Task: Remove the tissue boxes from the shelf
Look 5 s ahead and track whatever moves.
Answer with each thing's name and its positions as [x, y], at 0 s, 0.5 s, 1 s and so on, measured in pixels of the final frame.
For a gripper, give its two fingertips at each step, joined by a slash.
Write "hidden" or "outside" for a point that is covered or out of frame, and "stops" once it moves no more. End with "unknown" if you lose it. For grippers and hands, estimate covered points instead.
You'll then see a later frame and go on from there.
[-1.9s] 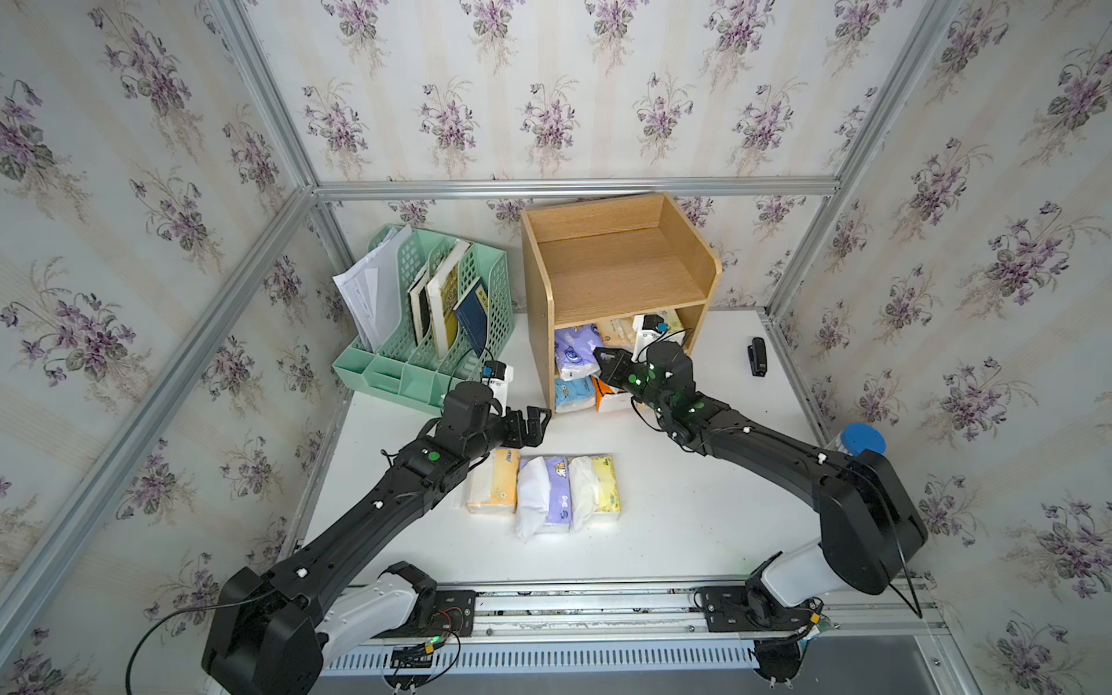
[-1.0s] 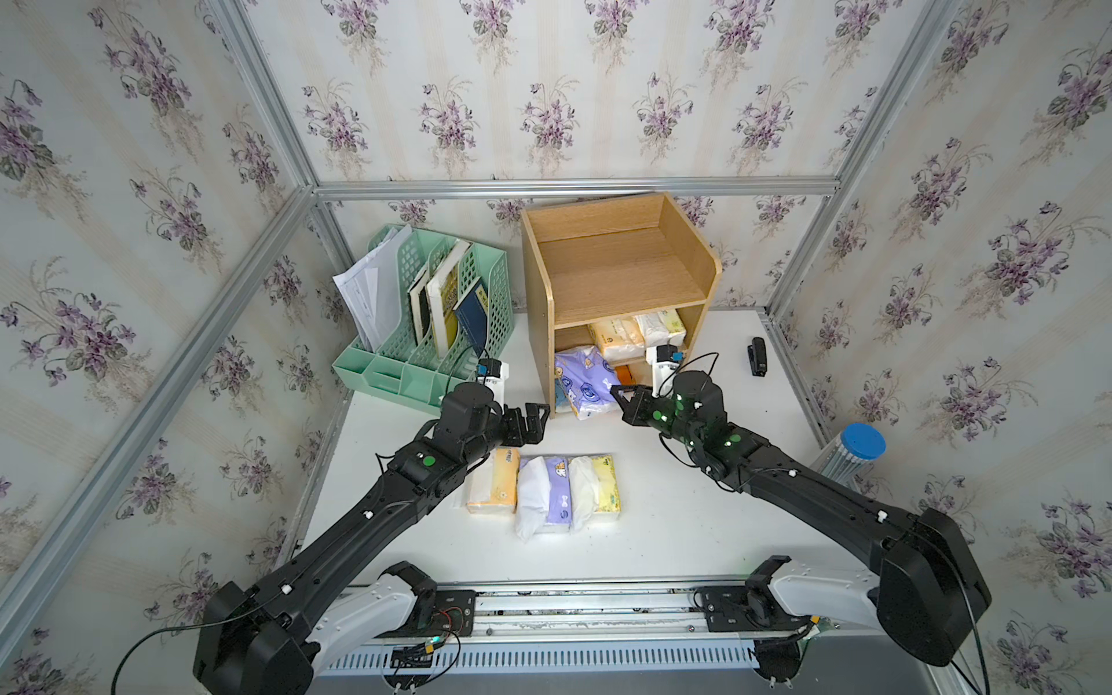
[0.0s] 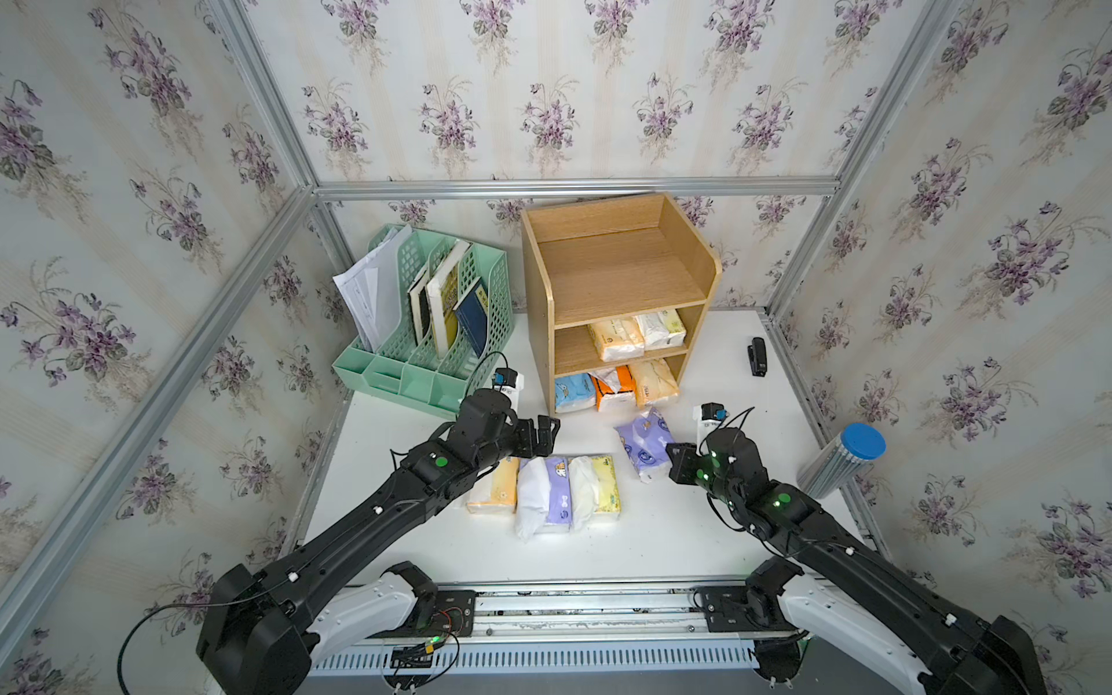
purple tissue pack: [645, 441] [642, 469] [640, 475] [627, 480] stops
robot's left gripper: [517, 420]/[559, 423] [516, 416]/[558, 420] [501, 417]/[545, 420] [492, 419]/[537, 424] [482, 431]/[528, 434] [489, 388]/[537, 396] [517, 351]/[562, 361] [528, 332]/[571, 342] [520, 340]/[563, 353] stops
robot's right gripper: [668, 447]/[670, 447] [662, 469]/[682, 474] [650, 452]/[670, 458] [627, 472]/[646, 479] [636, 464]/[659, 470] [626, 490]/[647, 495] [645, 432]/[664, 439] [655, 361]/[671, 372] [642, 347]/[656, 359] [623, 347]/[640, 360] [625, 348]/[631, 351]

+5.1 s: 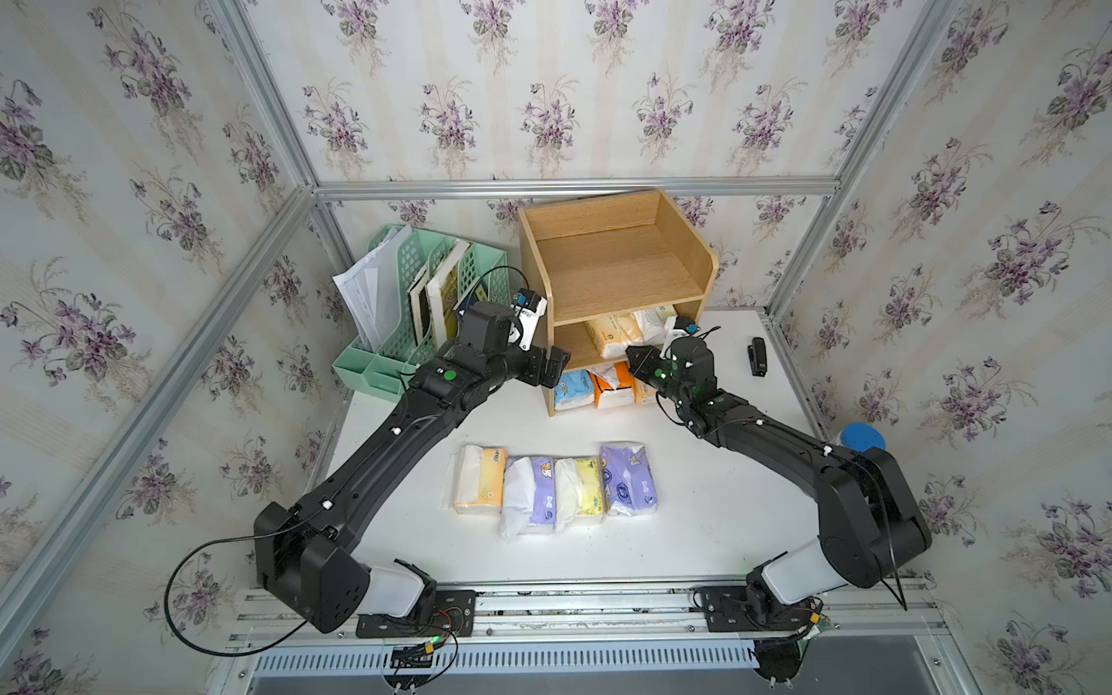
pale orange tissue pack: [613, 330] [613, 332] [612, 335] [610, 338] [608, 341] [608, 339] [607, 340] [601, 345] [607, 361] [632, 394] [656, 426]
robot's right gripper: [628, 349]/[631, 351] [626, 360]/[627, 360] [618, 336]/[641, 348] [618, 346]/[623, 348] [623, 359]/[625, 360] [628, 351]/[651, 361] [616, 349]/[638, 358] [613, 351]/[616, 352] [627, 370]/[628, 370] [644, 403]/[645, 403] [672, 432]/[674, 432]

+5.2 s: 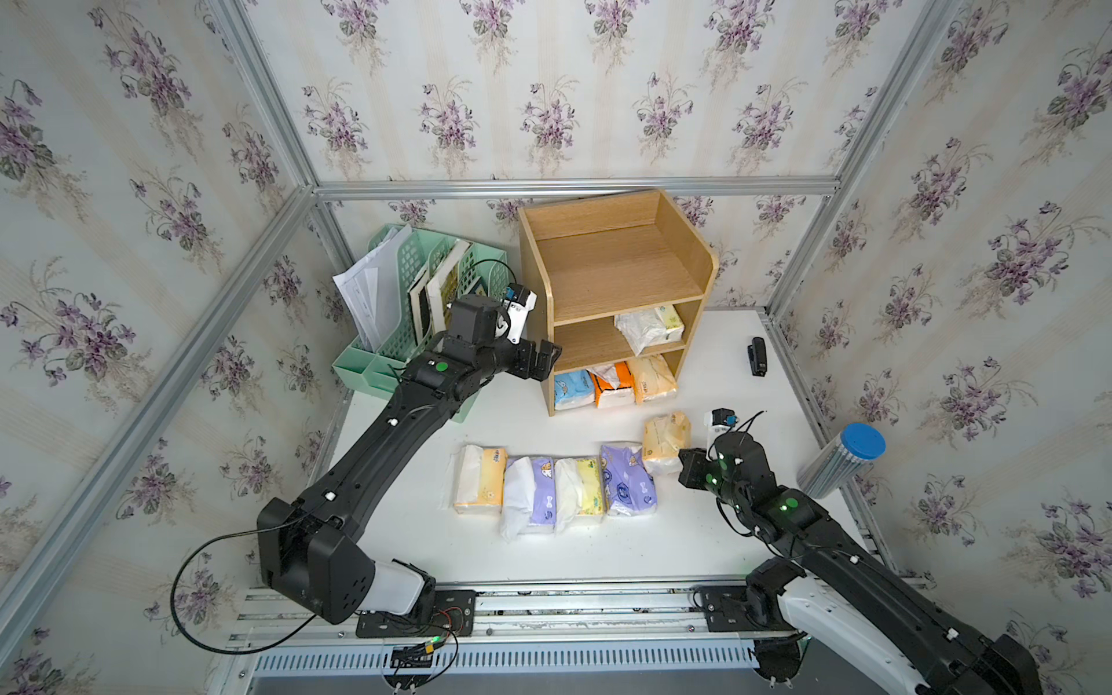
pale orange tissue pack: [665, 440] [674, 460] [674, 462] [665, 474] stops
yellow and white tissue pack: [652, 325] [652, 325] [652, 325] [652, 325] [652, 325] [652, 325] [652, 325] [649, 325] [644, 326] [627, 334] [614, 341]
robot's left gripper: [520, 337]/[560, 350] [521, 337]/[561, 350] [521, 333]/[561, 347] [523, 336]/[563, 349] [525, 340]/[564, 353] [510, 349]/[552, 360] [526, 388]/[570, 398] [538, 387]/[580, 400] [540, 392]/[581, 406] stops
robot's right gripper: [681, 453]/[682, 454] [691, 464]/[706, 471] [671, 434]/[701, 442] [652, 452]/[673, 455] [653, 434]/[679, 439] [660, 356]/[680, 369] [647, 334]/[667, 349] [643, 324]/[664, 340] [648, 330]/[654, 335] [638, 348]/[640, 349] [629, 342]/[650, 353]

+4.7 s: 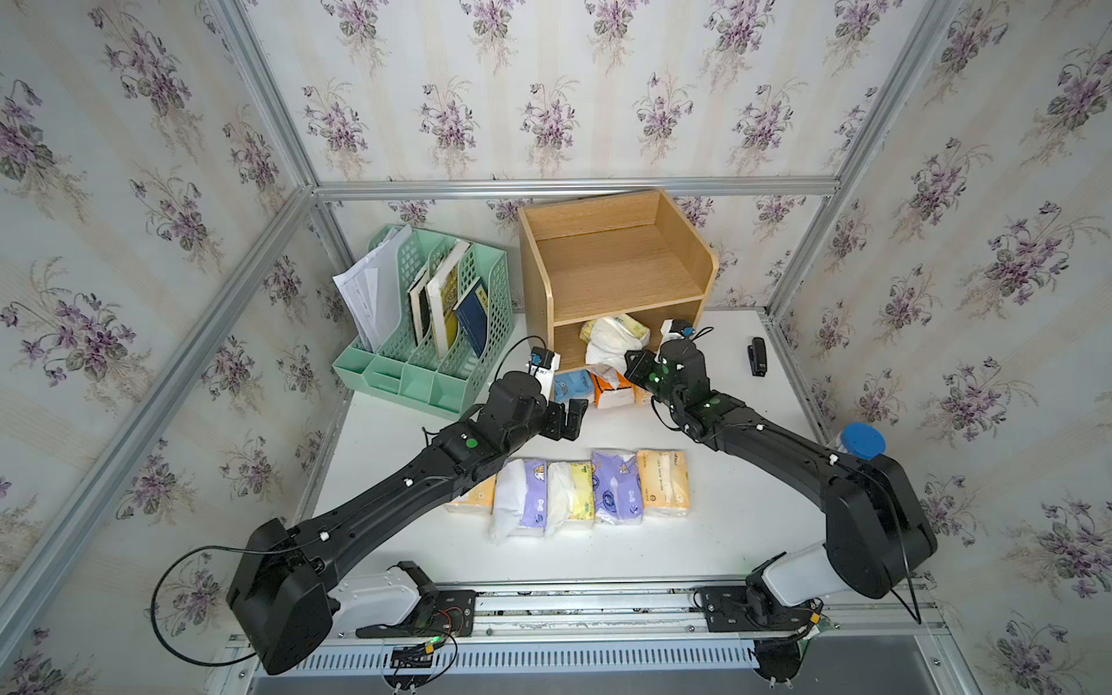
yellow and white tissue pack: [615, 339] [613, 342] [612, 342] [613, 342] [620, 346] [653, 387] [707, 433] [709, 451] [711, 469] [707, 477] [705, 480]
robot's left gripper: [544, 390]/[586, 403] [547, 389]/[589, 402] [549, 382]/[592, 395] [545, 381]/[589, 393] [540, 378]/[585, 387] [570, 395]/[614, 410] [607, 419]/[649, 443] [592, 429]/[634, 453] [557, 422]/[600, 439] [543, 390]/[586, 400] [532, 374]/[574, 380]
robot's right gripper: [627, 353]/[632, 356] [648, 336]/[669, 348] [632, 330]/[652, 341] [623, 339]/[641, 350] [645, 344]/[647, 345] [681, 386]/[683, 387] [734, 434]/[736, 435] [732, 453]/[755, 471] [710, 423]/[738, 438] [693, 446]/[718, 457] [694, 434]/[717, 447]

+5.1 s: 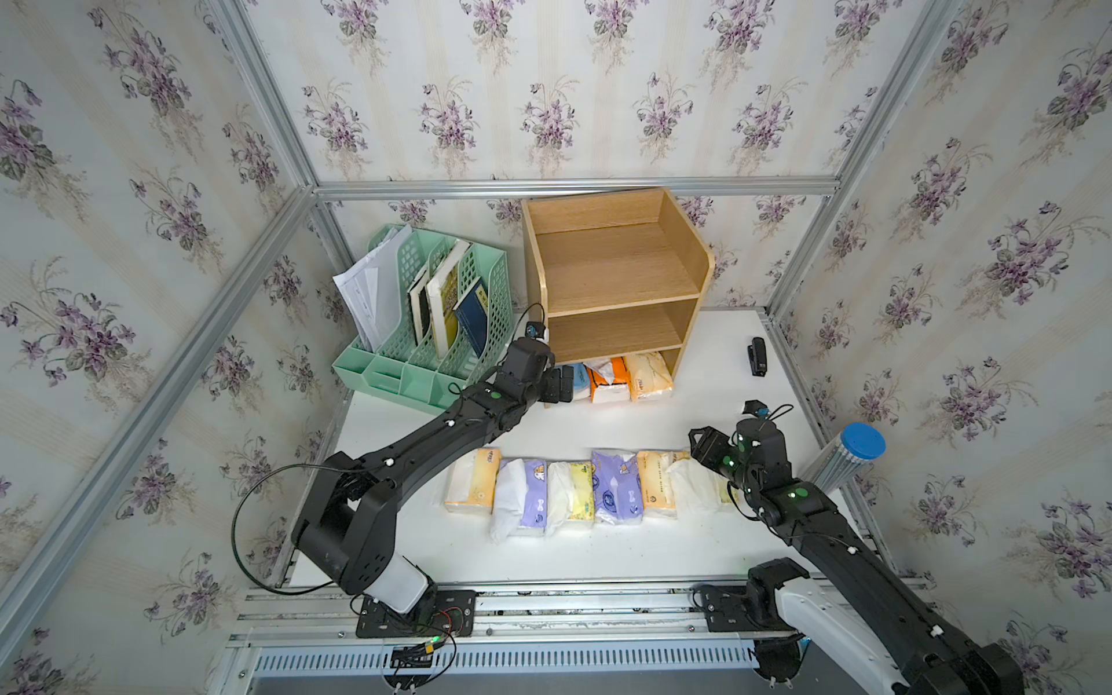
pale orange tissue pack: [646, 372] [641, 369] [639, 368] [639, 369] [640, 374] [643, 384] [647, 414] [646, 421] [648, 422] [654, 428] [659, 431]
robot's left gripper: [528, 369]/[570, 373] [524, 362]/[565, 365] [532, 403]/[570, 413] [520, 426]/[558, 435] [508, 417]/[549, 426] [503, 416]/[545, 423] [518, 419]/[560, 427] [515, 419]/[558, 428] [507, 422]/[551, 431] [514, 423]/[557, 432] [505, 414]/[549, 421]
robot's right gripper: [692, 433]/[713, 445] [676, 422]/[693, 431] [649, 399]/[665, 412] [636, 386]/[651, 401] [638, 387]/[645, 393] [647, 402]/[649, 403] [657, 436]/[660, 439] [653, 409]/[672, 422] [639, 406]/[662, 410] [652, 421]/[668, 424] [648, 404]/[669, 413]

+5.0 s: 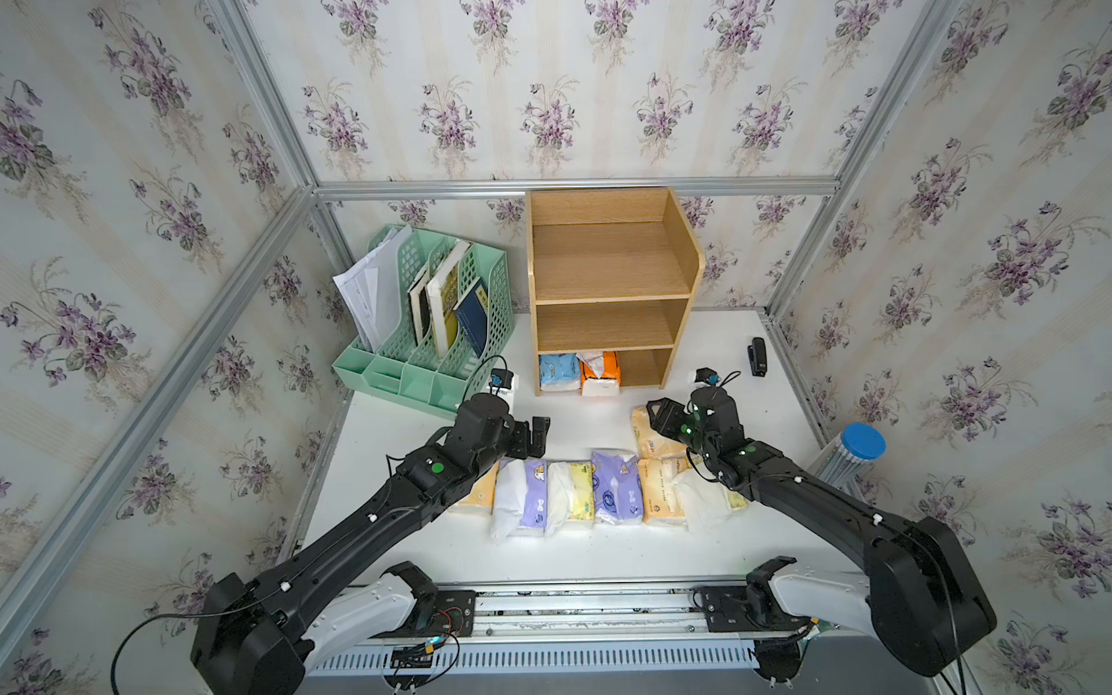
bright orange tissue pack: [599, 370] [599, 370] [599, 370] [600, 371] [602, 377] [607, 398] [618, 421] [623, 429] stops
robot's left gripper: [505, 414]/[549, 421] [502, 407]/[544, 411] [505, 405]/[547, 410] [506, 407]/[548, 411] [509, 406]/[550, 409] [504, 407]/[546, 410] [510, 410]/[552, 414] [503, 401]/[545, 403] [492, 401]/[532, 399] [501, 400]/[539, 399] [502, 404]/[540, 404]
robot's right gripper: [649, 404]/[669, 413] [625, 385]/[641, 395] [614, 377]/[630, 386] [606, 377]/[620, 385] [617, 383]/[619, 384] [624, 415]/[626, 415] [640, 444]/[645, 446] [607, 408]/[628, 413] [569, 392]/[587, 399] [573, 382]/[591, 391] [569, 374]/[585, 382]

